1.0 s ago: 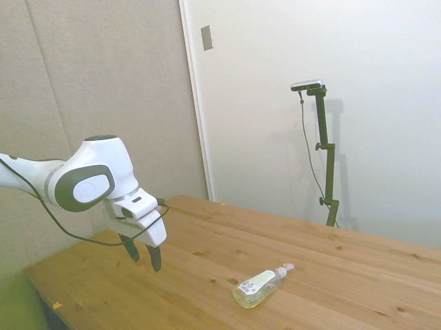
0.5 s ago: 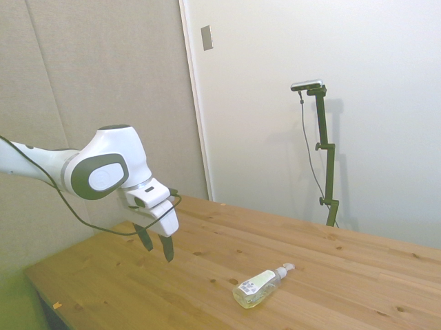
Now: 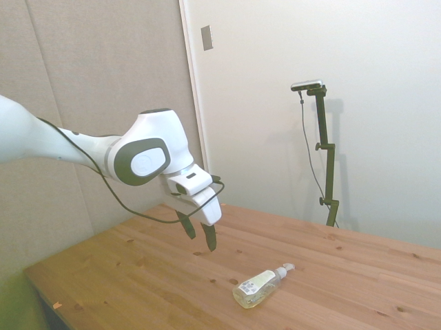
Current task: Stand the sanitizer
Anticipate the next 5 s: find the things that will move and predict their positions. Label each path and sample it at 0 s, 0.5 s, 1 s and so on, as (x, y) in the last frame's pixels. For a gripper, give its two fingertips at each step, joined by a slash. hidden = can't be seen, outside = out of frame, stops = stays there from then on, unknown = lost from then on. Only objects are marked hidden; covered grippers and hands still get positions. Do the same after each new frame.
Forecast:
clear sanitizer pump bottle: (261, 286) (261, 286) (261, 286) (261, 286) (261, 286) (261, 286) (260, 285) (264, 274) (263, 247) (264, 234) (270, 225)
gripper: (211, 246)/(192, 236) (250, 249)/(231, 237) (277, 255)/(259, 242) (288, 271)/(270, 257) (290, 280)/(273, 265) (289, 278)/(275, 266) (286, 275)/(278, 268) (287, 264)/(283, 261) (277, 223)/(274, 221) (272, 209)/(269, 207) (275, 204)/(273, 202)

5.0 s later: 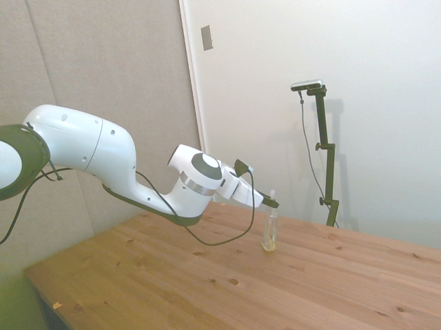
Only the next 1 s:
gripper: (275, 204)/(273, 202) (274, 206)/(272, 204) (273, 214)/(269, 210)

